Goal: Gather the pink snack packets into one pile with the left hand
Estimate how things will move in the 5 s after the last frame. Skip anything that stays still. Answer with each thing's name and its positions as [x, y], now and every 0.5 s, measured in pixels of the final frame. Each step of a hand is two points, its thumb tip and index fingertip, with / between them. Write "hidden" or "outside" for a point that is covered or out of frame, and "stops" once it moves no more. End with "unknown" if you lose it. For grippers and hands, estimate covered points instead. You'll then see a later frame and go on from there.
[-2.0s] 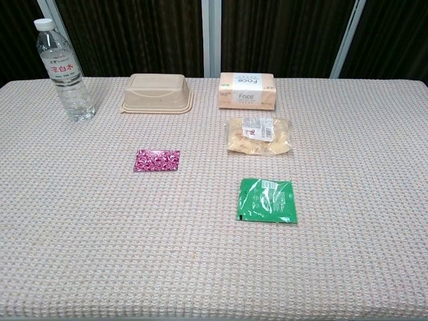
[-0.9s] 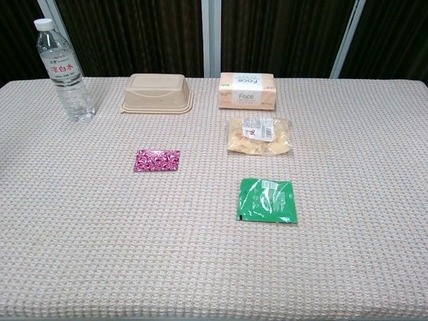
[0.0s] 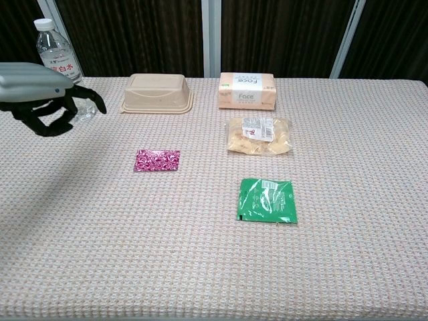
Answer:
pink patterned snack packet: [157, 160] [157, 160] [157, 160] [140, 164] [127, 166] [123, 167] [124, 167] [102, 169] stops
pink patterned snack packet: [157, 160] [157, 160] [157, 160] [156, 161] [154, 161] [154, 161] [154, 161] [150, 161] [150, 161] [149, 161] [148, 167]
left robot hand: [71, 126]/[104, 112] [108, 156]/[139, 142] [128, 164]/[158, 152] [114, 170]/[144, 158] [82, 166]/[113, 157] [92, 164]/[122, 154] [108, 171]/[137, 162] [82, 177]/[112, 169] [98, 159]/[127, 149] [117, 161]/[143, 151] [121, 172]/[148, 163]

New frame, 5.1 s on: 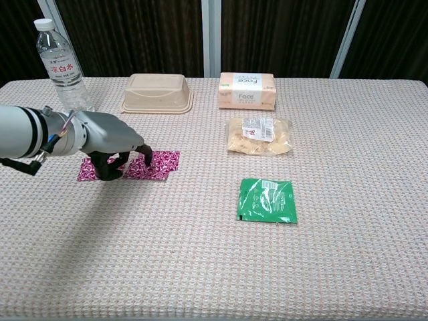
pink patterned snack packet: [147, 169] [146, 183] [144, 189] stops
pink patterned snack packet: [157, 160] [157, 160] [157, 160] [157, 160] [157, 160] [157, 160] [157, 160] [157, 159] [130, 152] [101, 160] [102, 167]
left robot hand: [121, 174]/[148, 165] [118, 186]/[146, 179] [128, 171]/[156, 157] [140, 163]/[163, 135] [149, 171]/[167, 145] [151, 172]/[167, 149] [152, 173]/[166, 149] [150, 170]/[164, 148] [124, 163]/[138, 140] [93, 171]/[108, 147] [91, 178]/[105, 154]

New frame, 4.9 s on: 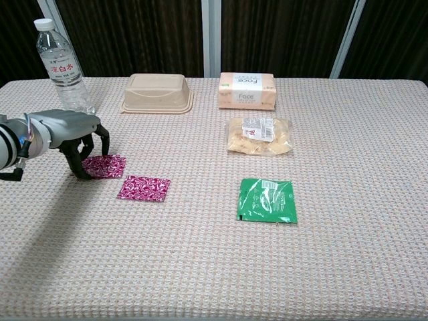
pink patterned snack packet: [144, 189] [144, 189] [144, 189] [144, 189] [144, 189] [144, 189] [142, 190] [125, 165] [102, 160] [102, 164] [103, 165]
left robot hand: [91, 178]/[105, 154] [92, 178]/[107, 154] [98, 178]/[115, 153] [116, 180]/[141, 147] [133, 199]/[156, 172] [134, 203]/[155, 177] [132, 203]/[150, 177] [114, 177]/[129, 152] [90, 171]/[103, 149] [89, 175]/[103, 153] [92, 175]/[107, 153]

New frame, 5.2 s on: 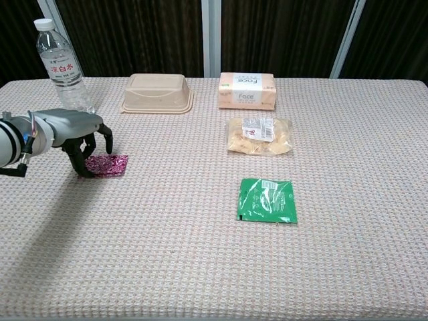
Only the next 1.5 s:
left robot hand: [93, 175]/[109, 152] [58, 143]/[68, 105] [7, 98]/[1, 43] outside

